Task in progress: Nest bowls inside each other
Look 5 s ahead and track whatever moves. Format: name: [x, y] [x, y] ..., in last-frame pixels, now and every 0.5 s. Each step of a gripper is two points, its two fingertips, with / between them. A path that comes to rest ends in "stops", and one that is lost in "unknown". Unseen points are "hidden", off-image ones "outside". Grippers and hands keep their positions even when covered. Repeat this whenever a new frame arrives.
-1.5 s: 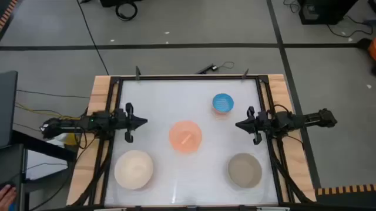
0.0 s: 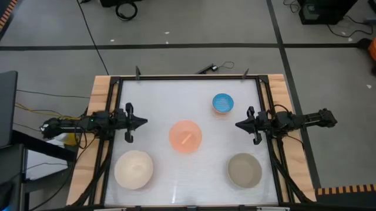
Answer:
translucent orange bowl: [186, 137] [186, 137] [186, 137] [186, 137] [186, 137] [186, 137] [186, 137] [186, 137] [185, 135] [180, 127] [171, 127]
robot's left gripper: [147, 120]/[147, 121] [147, 120]/[147, 121] [146, 119]/[147, 120] [144, 115]/[144, 116] [146, 117]/[146, 118] [147, 118]/[147, 119] [150, 120]/[150, 121] [150, 116]/[152, 122] [150, 116]/[152, 122] [151, 114]/[153, 120] [152, 106]/[154, 112]
robot's right gripper: [236, 124]/[235, 124] [236, 124]/[235, 124] [242, 103]/[242, 102] [224, 118]/[224, 117] [193, 113]/[194, 109] [184, 119]/[186, 115] [187, 117]/[189, 112] [190, 122]/[192, 117] [195, 126]/[197, 122] [185, 117]/[185, 117] [177, 101]/[177, 101]

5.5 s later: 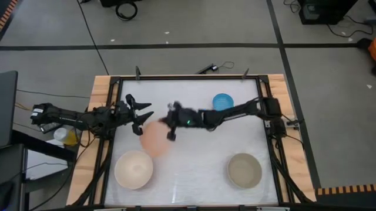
translucent orange bowl: [156, 139] [142, 156] [137, 167] stops
grey-beige bowl: [244, 171] [244, 171] [244, 171] [244, 171] [244, 171] [244, 171] [244, 171] [244, 170] [243, 169] [228, 158] [204, 141]
robot's left gripper: [151, 104]/[153, 111] [142, 95]/[146, 102] [143, 96]/[147, 103] [144, 98]/[148, 104] [144, 98]/[148, 105] [145, 99]/[148, 106] [151, 106]/[153, 113] [161, 111]/[163, 119] [170, 115]/[172, 122] [184, 135]/[183, 143] [195, 144]/[192, 149]
robot's right gripper: [159, 119]/[159, 119] [140, 138]/[140, 138] [135, 150]/[135, 150] [135, 152]/[135, 146] [140, 142]/[140, 136] [171, 136]/[172, 130] [217, 145]/[219, 139] [243, 154]/[245, 148] [247, 156]/[249, 150] [215, 142]/[215, 142] [210, 129]/[210, 129]

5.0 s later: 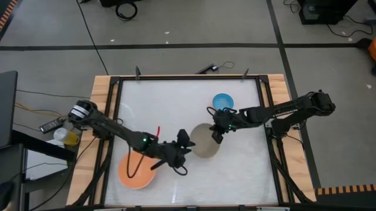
grey-beige bowl: [204, 141] [183, 144] [163, 147] [142, 151] [130, 162] [136, 168] stops
small blue bowl: [223, 104] [223, 104] [223, 104] [223, 104] [223, 104] [223, 104] [222, 104] [220, 100] [219, 97] [219, 95] [218, 93]
robot's left gripper: [195, 144]/[192, 149] [198, 146]/[195, 150] [181, 147]/[180, 147] [139, 170]/[139, 170] [132, 179]/[132, 181] [141, 180]/[141, 189] [149, 159]/[149, 169] [162, 146]/[163, 156] [168, 135]/[169, 145] [175, 125]/[177, 134] [184, 118]/[184, 128]
robot's right gripper: [210, 129]/[210, 129] [211, 130]/[211, 130] [204, 125]/[206, 121] [209, 109]/[212, 105] [205, 106]/[208, 103] [209, 107]/[212, 103] [217, 111]/[219, 107] [218, 113]/[218, 113] [217, 112]/[219, 107] [220, 111]/[220, 111] [218, 106]/[220, 99]

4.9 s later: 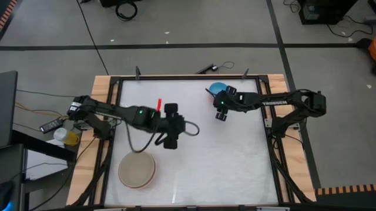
small blue bowl: [219, 93] [218, 95] [211, 112] [203, 130] [195, 134] [156, 147] [140, 162] [139, 169] stops
robot's left gripper: [182, 120]/[182, 130] [189, 112]/[188, 121] [194, 120]/[192, 126] [200, 133]/[197, 138] [193, 137]/[193, 137] [154, 150]/[154, 150] [142, 179]/[142, 179] [142, 182]/[142, 184] [143, 166]/[145, 176] [155, 133]/[158, 140] [170, 127]/[172, 133]
robot's right gripper: [217, 106]/[220, 100] [217, 102]/[218, 99] [209, 128]/[209, 128] [208, 143]/[208, 143] [205, 143]/[204, 137] [208, 125]/[209, 117] [205, 122]/[208, 114] [206, 124]/[208, 117] [207, 124]/[210, 117] [207, 127]/[208, 122] [216, 129]/[216, 125]

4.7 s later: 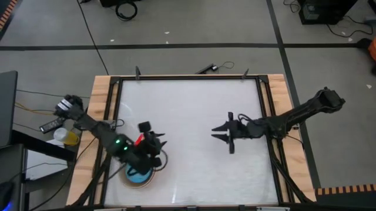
robot's left gripper: [165, 133]/[167, 140] [162, 119]/[164, 125] [148, 115]/[150, 121] [142, 113]/[144, 119] [142, 117]/[143, 118] [146, 127]/[146, 127] [147, 124]/[147, 124] [146, 121]/[146, 121] [147, 125]/[147, 125] stops
robot's right gripper: [211, 134]/[211, 129] [218, 126]/[218, 123] [224, 119]/[224, 119] [233, 120]/[233, 120] [234, 121]/[234, 121] [233, 123]/[233, 123] [232, 126]/[232, 126] [236, 125]/[236, 125] stops

